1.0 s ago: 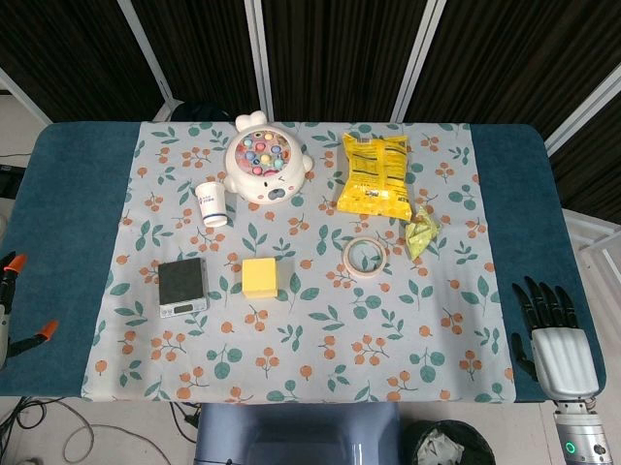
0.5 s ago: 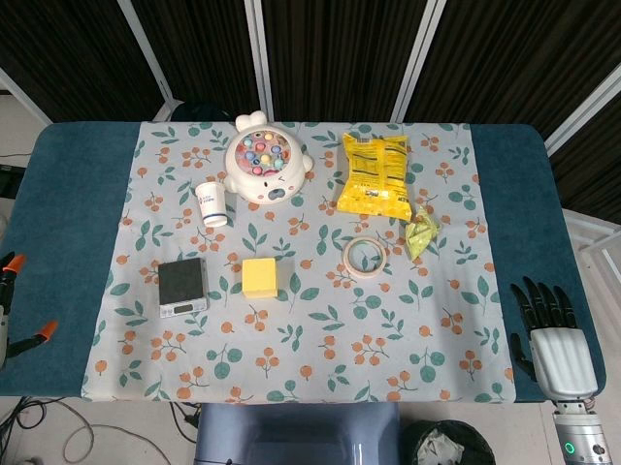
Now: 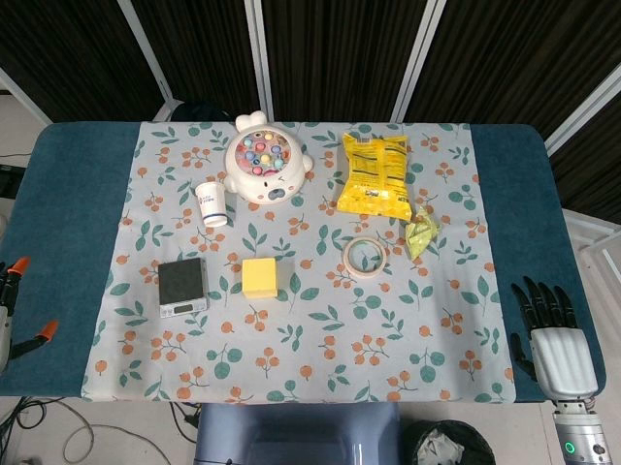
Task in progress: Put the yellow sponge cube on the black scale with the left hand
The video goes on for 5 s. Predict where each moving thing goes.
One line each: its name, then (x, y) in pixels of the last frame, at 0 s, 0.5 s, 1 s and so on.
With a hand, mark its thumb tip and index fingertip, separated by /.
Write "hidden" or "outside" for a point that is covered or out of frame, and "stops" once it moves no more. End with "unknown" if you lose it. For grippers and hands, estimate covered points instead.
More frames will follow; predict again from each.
left robot hand: (55, 322)/(27, 258) (81, 328)/(85, 278) (120, 343)/(137, 310) (142, 345)/(160, 316) (141, 339)/(158, 309) (144, 340)/(160, 311) (144, 337)/(161, 309) (146, 338)/(165, 312) (148, 338)/(166, 311) (146, 337)/(163, 304) (172, 308)/(186, 243)

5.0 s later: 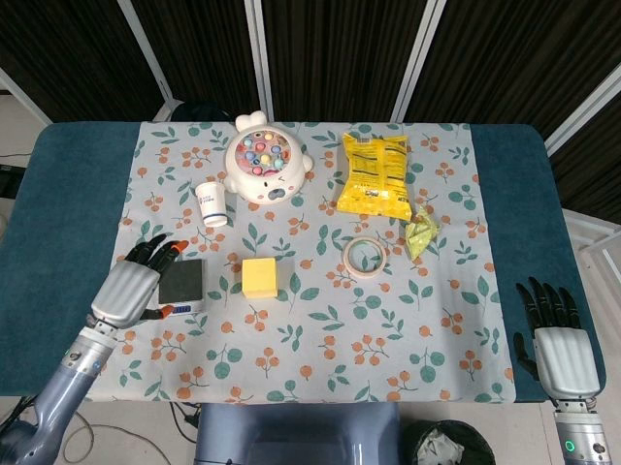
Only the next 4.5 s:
yellow sponge cube: (259, 277) (259, 277) (259, 277) (245, 274) (212, 267) (181, 274) (172, 279) stops
left robot hand: (172, 308)/(186, 243) (225, 295)/(244, 233) (250, 301)/(270, 248) (243, 294)/(260, 250) (209, 287)/(220, 242) (178, 293)/(189, 249) (169, 296)/(180, 253) (168, 299)/(181, 251) (160, 290)/(171, 231) (116, 300)/(115, 233)

